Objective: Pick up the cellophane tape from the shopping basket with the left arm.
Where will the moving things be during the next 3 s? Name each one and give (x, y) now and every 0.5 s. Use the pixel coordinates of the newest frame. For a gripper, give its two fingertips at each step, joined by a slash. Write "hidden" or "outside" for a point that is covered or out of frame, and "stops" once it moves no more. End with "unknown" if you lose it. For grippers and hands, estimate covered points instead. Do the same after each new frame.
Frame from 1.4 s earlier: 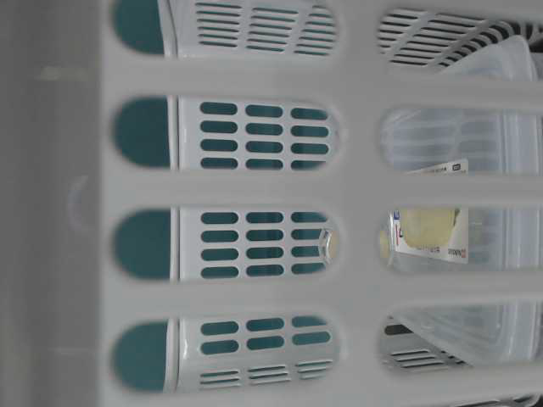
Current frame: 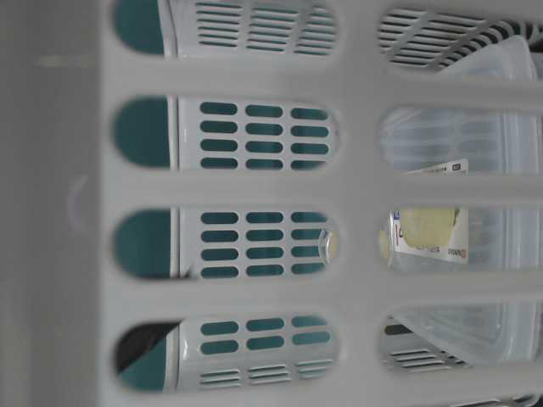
black robot gripper: (192, 268)/(157, 293) (295, 251)/(271, 258) (398, 233)/(385, 224) (461, 223)/(454, 203) outside outside outside

